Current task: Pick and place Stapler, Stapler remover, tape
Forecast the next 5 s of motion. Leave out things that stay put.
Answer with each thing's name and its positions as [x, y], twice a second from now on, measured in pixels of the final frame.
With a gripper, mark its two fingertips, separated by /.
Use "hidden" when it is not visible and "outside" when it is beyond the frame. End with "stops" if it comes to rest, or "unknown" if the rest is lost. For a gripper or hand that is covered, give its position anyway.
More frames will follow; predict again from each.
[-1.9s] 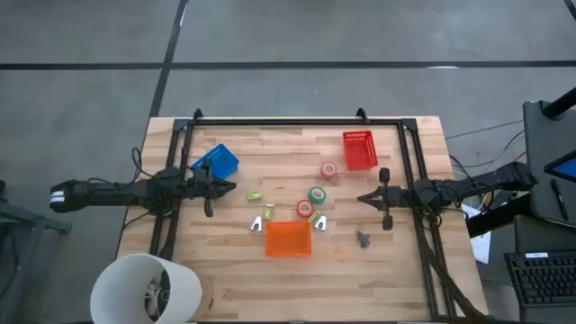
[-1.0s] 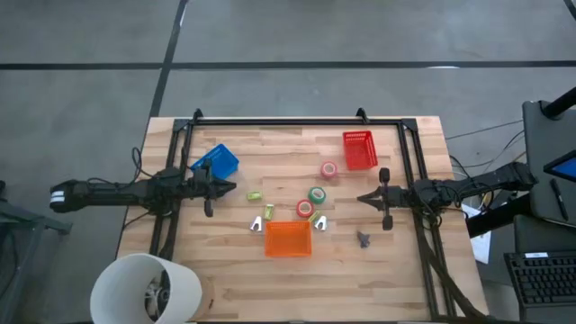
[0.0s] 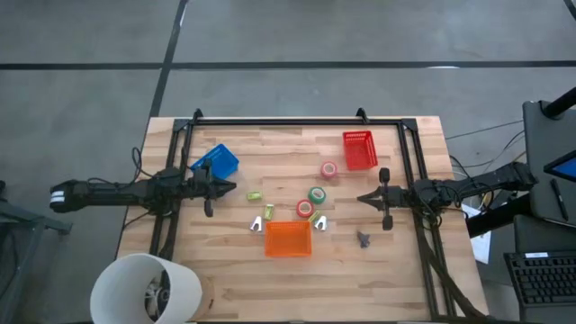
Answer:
robot's right gripper: [357, 199]/[357, 199] [357, 199]/[357, 199] [358, 197]/[358, 197] [364, 187]/[364, 187] [348, 181]/[349, 179] [320, 179]/[326, 165] [318, 178]/[323, 167] [320, 178]/[326, 169] [318, 180]/[324, 172] [319, 177]/[320, 175] [303, 186]/[304, 184]

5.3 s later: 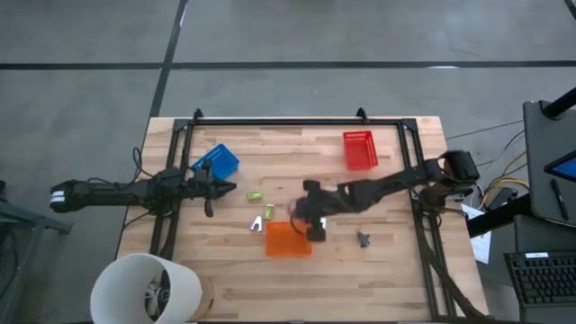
pink tape roll: [296, 208] [299, 229] [296, 233] [292, 240] [289, 244] stops
green tape roll: hidden [317, 195] [317, 195] [317, 195] [317, 195] hidden hidden hidden [317, 195] [307, 204] [294, 226]
robot's right gripper: [295, 216]/[295, 214] [299, 239]/[298, 237] [297, 244]/[296, 242] [295, 246]/[294, 243] [296, 249]/[294, 239] [306, 219]/[306, 210] [314, 204]/[316, 195] [316, 206]/[318, 197] [317, 201]/[317, 200] [310, 201]/[310, 200] [297, 241]/[297, 239]

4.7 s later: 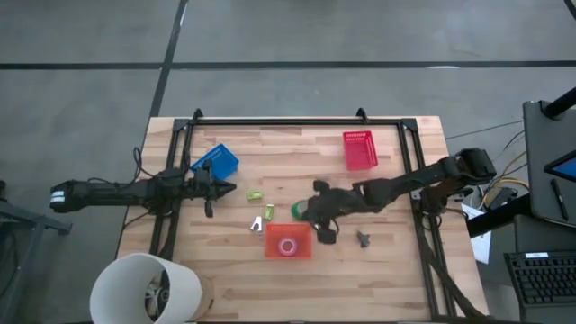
green tape roll: [301, 211] [290, 236] [288, 239] [287, 243] stops
red tape roll: hidden [305, 209] [305, 209] [305, 209] [305, 209] [305, 209] [305, 209] [305, 208] [305, 207] [304, 213] [300, 232]
robot's right gripper: [302, 218]/[302, 216] [293, 244]/[293, 242] [291, 249]/[291, 248] [291, 250]/[290, 248] [290, 254]/[288, 247] [295, 226]/[294, 218] [304, 199]/[305, 192] [305, 204]/[305, 196] [304, 201]/[305, 199] [302, 202]/[302, 201] [298, 234]/[297, 232]

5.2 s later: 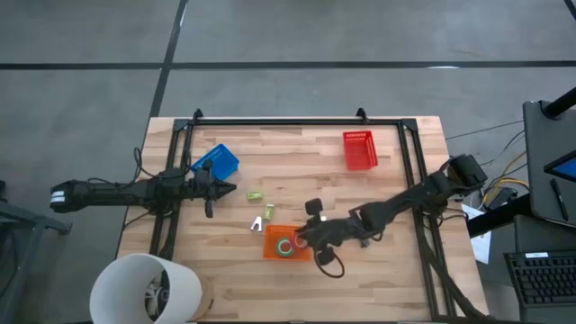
robot's right gripper: [297, 235]/[296, 232] [295, 238]/[294, 235] [294, 240]/[293, 236] [294, 243]/[292, 232] [293, 241]/[291, 232] [302, 229]/[301, 222] [320, 228]/[320, 228] [323, 226]/[323, 226] [325, 222]/[325, 222] stops

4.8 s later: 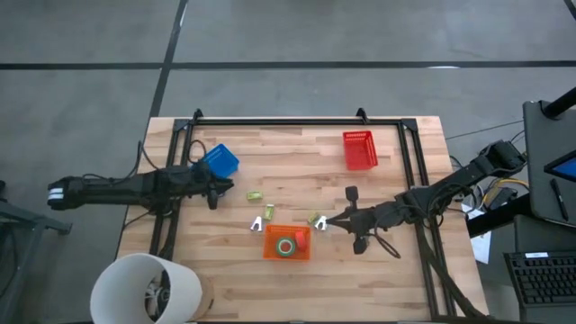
blue tape roll: [219, 191] hidden hidden hidden hidden [206, 202] [200, 206] [198, 207] [200, 208] [210, 214] [219, 221]
robot's left gripper: [232, 182]/[233, 185] [227, 182]/[230, 191] [226, 185]/[229, 194] [226, 183]/[229, 192] [222, 185]/[225, 194] [221, 196]/[225, 204] [203, 196]/[208, 204] [194, 200]/[200, 208] [193, 201]/[199, 209] [206, 208]/[210, 214] [218, 219]/[221, 223]

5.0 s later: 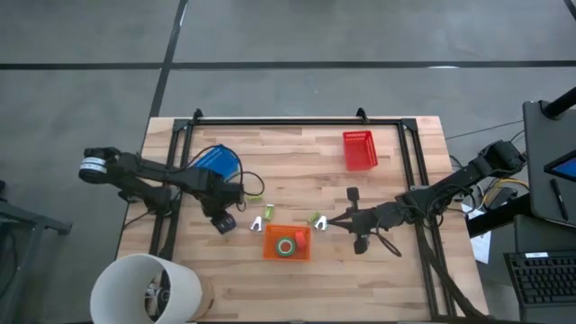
blue tape roll: [219, 221] hidden hidden [249, 221] [271, 227] [275, 236] [274, 241] stops
robot's left gripper: [218, 219]/[221, 223] [229, 226]/[231, 230] [231, 225]/[233, 230] [245, 227]/[246, 230] [278, 232]/[279, 234] [282, 246]/[283, 248] [279, 247]/[280, 249] [278, 246]/[281, 250] [274, 248]/[278, 252] [268, 245]/[272, 249] [270, 244]/[273, 248]

